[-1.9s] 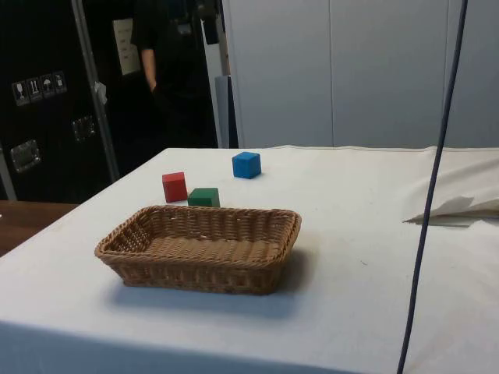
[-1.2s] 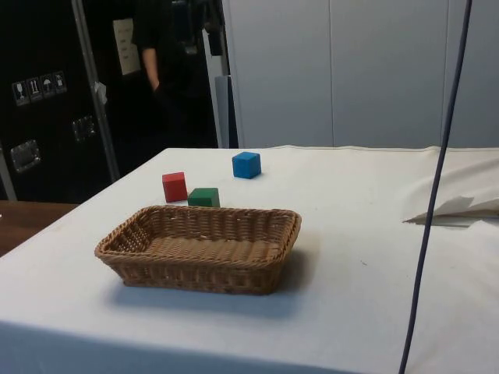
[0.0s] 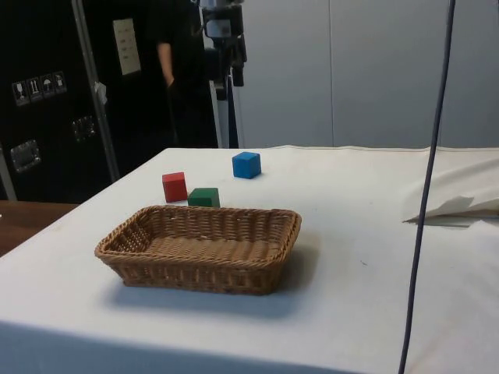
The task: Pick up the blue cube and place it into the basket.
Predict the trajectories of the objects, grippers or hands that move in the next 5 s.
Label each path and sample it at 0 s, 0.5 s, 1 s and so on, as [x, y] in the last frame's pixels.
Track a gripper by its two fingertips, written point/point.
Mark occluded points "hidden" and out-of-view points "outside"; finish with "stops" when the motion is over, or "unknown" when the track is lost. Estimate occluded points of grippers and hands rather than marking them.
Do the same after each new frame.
blue cube: [246, 165] [246, 165] [246, 165] [246, 165] [246, 165] [246, 165] [246, 165] [246, 165] [248, 164] [247, 164] [241, 155]
robot gripper: [221, 100]/[239, 86] [229, 105]/[245, 92] [233, 112]/[248, 99] [235, 124]/[251, 111] [236, 137]/[253, 123] [238, 149]/[255, 135] [239, 161]/[255, 146] [240, 169]/[256, 153] [243, 169]/[253, 159] [242, 169]/[252, 159] [235, 160]/[246, 150]

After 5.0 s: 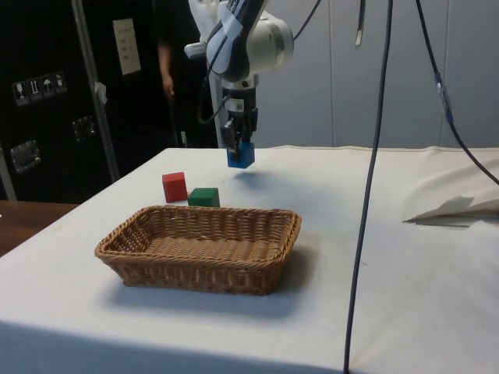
blue cube: [241, 155] [234, 146] [231, 138] [227, 134] [224, 131] [220, 129] [213, 129] [207, 131] [200, 137] [193, 144] [187, 156]
robot gripper: [235, 160]/[246, 150] [228, 151]/[239, 141] [225, 143]/[236, 133] [222, 139]/[234, 129] [219, 135]/[231, 125] [214, 133]/[227, 123] [206, 134]/[221, 123] [201, 136]/[215, 125] [193, 142]/[208, 130] [185, 149]/[201, 136] [179, 162]/[195, 148]

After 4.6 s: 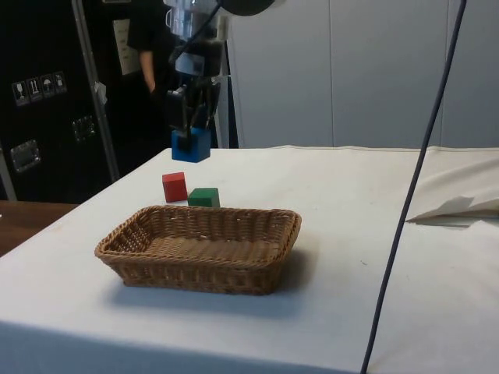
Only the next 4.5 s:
blue cube: [191, 145] [186, 159] [180, 173] [182, 191] [186, 211] [186, 221] [186, 231] [186, 238] stops
robot gripper: [183, 150]/[200, 137] [178, 165]/[194, 150] [173, 179]/[189, 163] [176, 200]/[190, 182] [180, 221]/[193, 201] [179, 230]/[194, 209] [178, 239]/[195, 216] [176, 243]/[196, 219] [172, 228]/[193, 204] [166, 207]/[189, 184]

